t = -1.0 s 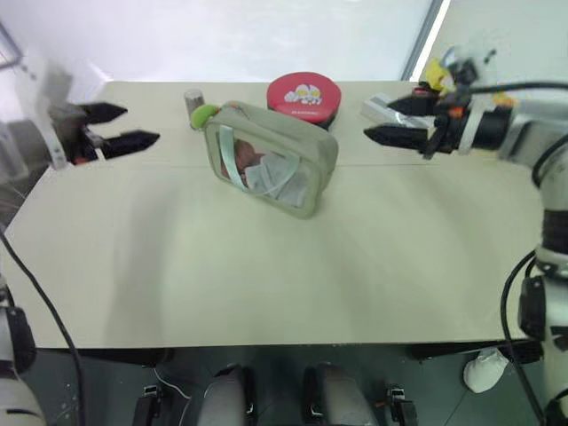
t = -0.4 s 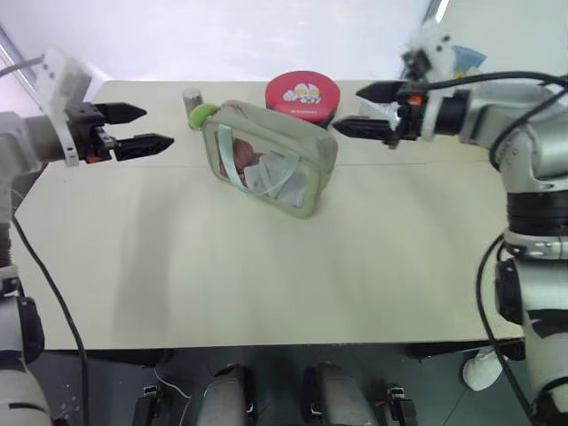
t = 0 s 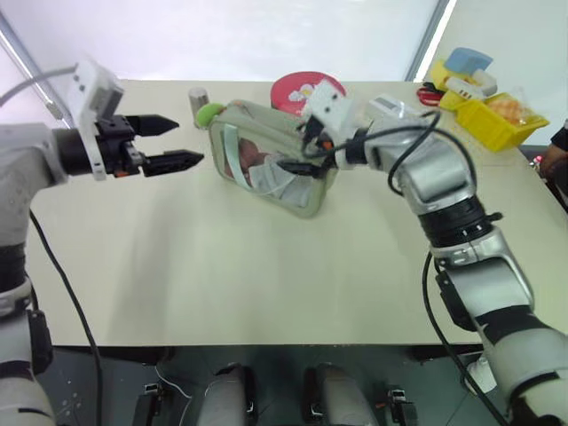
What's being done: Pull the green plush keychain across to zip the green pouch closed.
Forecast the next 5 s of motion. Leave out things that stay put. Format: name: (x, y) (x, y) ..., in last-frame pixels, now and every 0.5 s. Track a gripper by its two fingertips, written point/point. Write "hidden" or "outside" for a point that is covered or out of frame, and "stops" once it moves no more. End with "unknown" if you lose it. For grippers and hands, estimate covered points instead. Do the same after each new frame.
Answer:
green zip pouch with clear window: (274, 157) (268, 158) (281, 187) (282, 188) (282, 189) (282, 189) (280, 188) (276, 187) (277, 186) (273, 188) (272, 188)
green plush keychain: (209, 114) (204, 118) (206, 162) (207, 164) (207, 165) (208, 166) (217, 138) (250, 151) (257, 153) (254, 158) (254, 158)
left gripper: (180, 125)/(205, 156) (174, 130)/(201, 160) (149, 121)/(179, 150) (166, 134)/(194, 162) (183, 148)/(209, 175) (197, 165)/(217, 187) (213, 141)/(216, 146) (238, 148)/(248, 170) (196, 162)/(215, 193) (216, 178)/(218, 182) (214, 179)/(217, 182)
right gripper: (296, 130)/(276, 163) (296, 147)/(285, 160) (321, 168)/(311, 182) (323, 174)/(316, 185) (326, 180)/(321, 189) (328, 184)/(325, 191) (326, 181)/(324, 189) (321, 178)/(319, 186) (322, 175)/(320, 183) (318, 177)/(315, 185) (311, 128)/(306, 158)

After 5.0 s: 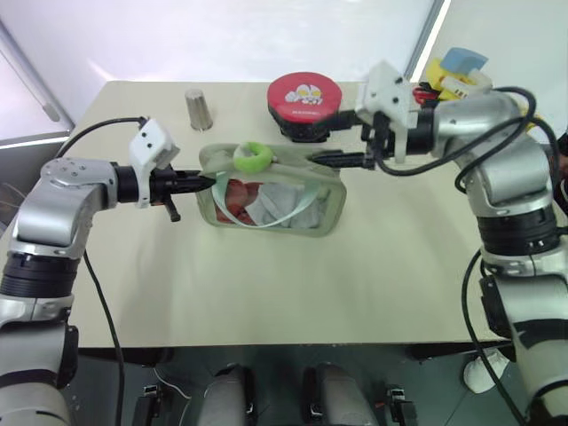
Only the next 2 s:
green plush keychain: (254, 158) (257, 158) (280, 144) (362, 130) (360, 204)
right gripper: (311, 128)/(306, 158) (245, 148)/(242, 180) (274, 138)/(271, 150) (356, 122)/(351, 133) (351, 197)/(347, 205)

